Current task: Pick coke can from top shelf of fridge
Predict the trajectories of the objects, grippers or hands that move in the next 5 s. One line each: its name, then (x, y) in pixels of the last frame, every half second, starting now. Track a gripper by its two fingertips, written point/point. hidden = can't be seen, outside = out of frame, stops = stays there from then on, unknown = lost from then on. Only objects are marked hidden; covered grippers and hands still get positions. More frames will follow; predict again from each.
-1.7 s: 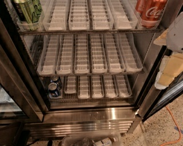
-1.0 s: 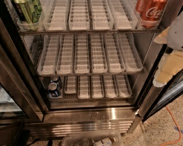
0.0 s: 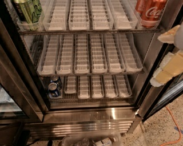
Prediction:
robot gripper: (154, 83)/(159, 39) (148, 79)/(167, 39) (139, 70)/(168, 35) (132, 63)/(168, 31) (129, 60)/(164, 32) (125, 57)/(158, 32) (120, 51)/(156, 29) (115, 46)/(155, 24) (115, 42)/(157, 20) (118, 40)/(161, 17) (120, 37)/(166, 14)

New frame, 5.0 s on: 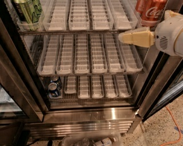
robot gripper: (120, 37)/(166, 14) (127, 28)/(171, 11) (134, 20)/(177, 9) (139, 15)/(181, 8) (140, 18)/(182, 11) (141, 22)/(182, 14) (139, 27)/(182, 19) (136, 30)/(182, 20) (134, 24)/(180, 9) (137, 18)/(173, 6) (139, 16)/(171, 5)

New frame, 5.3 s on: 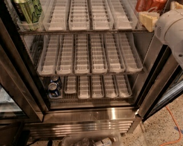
red coke can: (154, 11) (154, 11) (154, 11) (154, 11) (154, 11) (154, 11) (154, 11) (154, 11) (154, 11) (154, 9) (154, 4)
robot gripper: (140, 16)/(172, 5) (140, 15)/(172, 5) (140, 14)/(171, 5) (140, 13)/(171, 5) (140, 14)/(169, 7) (140, 11)/(166, 6) (142, 9)/(162, 6) (142, 8)/(162, 6) (142, 8)/(162, 6) (142, 7)/(163, 4) (142, 3)/(163, 0)

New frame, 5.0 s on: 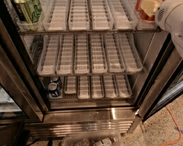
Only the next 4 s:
red coke can: (154, 4) (155, 3) (155, 2) (155, 1) (150, 8) (146, 15) (140, 17) (128, 28) (116, 39)
red coke can: (146, 2) (146, 2) (147, 3) (149, 6) (153, 9) stops
robot gripper: (142, 3)/(163, 0) (143, 1)/(163, 0) (143, 0)/(163, 0) (142, 0)/(163, 0) (138, 6)/(159, 3) (133, 14)/(155, 9) (128, 16)/(150, 10) (117, 29)/(138, 22) (106, 41)/(127, 33)

